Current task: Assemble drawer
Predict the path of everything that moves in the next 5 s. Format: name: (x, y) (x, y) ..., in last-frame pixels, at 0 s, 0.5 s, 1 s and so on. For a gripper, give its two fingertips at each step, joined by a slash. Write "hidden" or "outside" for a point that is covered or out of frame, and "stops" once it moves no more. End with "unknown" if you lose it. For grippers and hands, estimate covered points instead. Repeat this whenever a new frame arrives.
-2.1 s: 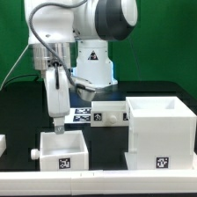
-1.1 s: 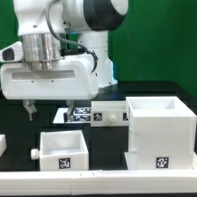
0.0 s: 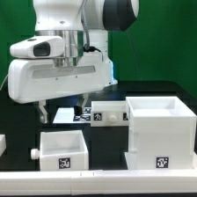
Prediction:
small white drawer with knob: (62, 152) (62, 152) (62, 152) (62, 152) (58, 151) (62, 148) (80, 144) (85, 147) (99, 150) (108, 151) (110, 153)
gripper: (48, 121)/(75, 115) (63, 129)/(70, 119) (61, 130)/(62, 119) (48, 145)/(51, 131) (45, 144)/(47, 136) (49, 140)/(49, 139) (66, 133)/(66, 133) (77, 135)/(77, 134) (94, 139)/(94, 138) (95, 140)/(95, 139) (102, 145)/(102, 144)

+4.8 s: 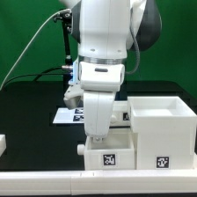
small white drawer with knob: (109, 151) (113, 156) (112, 153) (111, 151) (111, 154) (111, 152) stops
large white drawer housing: (163, 136) (163, 136) (162, 134) (161, 133) stops
gripper: (98, 141)/(98, 140) (106, 146)/(106, 145) (99, 143)/(99, 142) (97, 143)/(97, 143) (98, 146)/(98, 145) (97, 146)/(97, 145) (104, 141)/(104, 140) (105, 141)/(105, 140) (100, 141)/(99, 140) stops

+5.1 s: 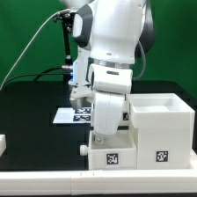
small white drawer with knob: (112, 151) (110, 151) (112, 150) (112, 150) (112, 149) (111, 149) (105, 149) (104, 149) (104, 149) (103, 148) (99, 149)
gripper: (98, 142)/(98, 141) (100, 142)/(100, 141) (99, 142)/(99, 141) (97, 141)/(97, 141) (102, 139)/(102, 138) (106, 139)/(106, 138) (90, 140)/(90, 139) (93, 140)/(93, 139) (96, 138)/(97, 137) (95, 137)/(95, 137) (90, 137)/(90, 136)

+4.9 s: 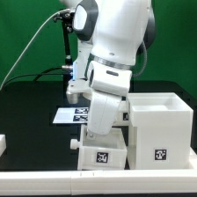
small white drawer with knob: (101, 148) (92, 150) (94, 153) (99, 153) (104, 151) (103, 151) (103, 150) (102, 150) (101, 152) (96, 151) (81, 151)
gripper: (90, 137)/(90, 136) (85, 135)/(85, 134) (85, 136)/(85, 135) (87, 144)/(87, 144) (93, 141)/(93, 141) (94, 140)/(94, 139) (94, 138)/(94, 137) (94, 137)/(94, 136) (93, 142)/(95, 131) (90, 144)/(91, 129) (64, 146)/(68, 130)

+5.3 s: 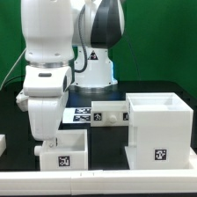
small white drawer with knob: (64, 151) (59, 151) (61, 151) (70, 147) (80, 144) (106, 145) (112, 147) (114, 150) (117, 152) (120, 152) (119, 152)
gripper: (52, 146)/(56, 130) (47, 146)/(53, 130) (49, 139)/(50, 136) (70, 129)/(70, 129) (72, 129)/(72, 129) (100, 131)/(100, 130) (95, 133)/(95, 133) (98, 136)/(98, 135) (102, 139)/(102, 139) (107, 139)/(107, 138) (105, 139)/(105, 138)

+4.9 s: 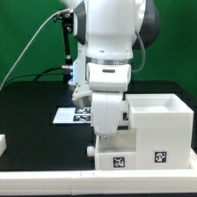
small white drawer with knob: (119, 152) (119, 152) (127, 152) (135, 151) (144, 151) (143, 151) (145, 150) (147, 149) (152, 147) (149, 152) (148, 152)
large white drawer housing: (159, 133) (159, 133) (160, 133) (162, 133) (163, 132) (160, 133) (164, 132) (167, 132) (170, 131) (157, 135) (157, 135)
gripper: (105, 139)/(105, 138) (101, 127)/(102, 119) (78, 140)/(82, 125) (99, 147)/(102, 131) (115, 147)/(117, 132) (113, 144)/(116, 130) (115, 142)/(119, 126) (116, 138)/(124, 123) (123, 131)/(134, 116) (108, 136)/(118, 120) (90, 139)/(99, 124)

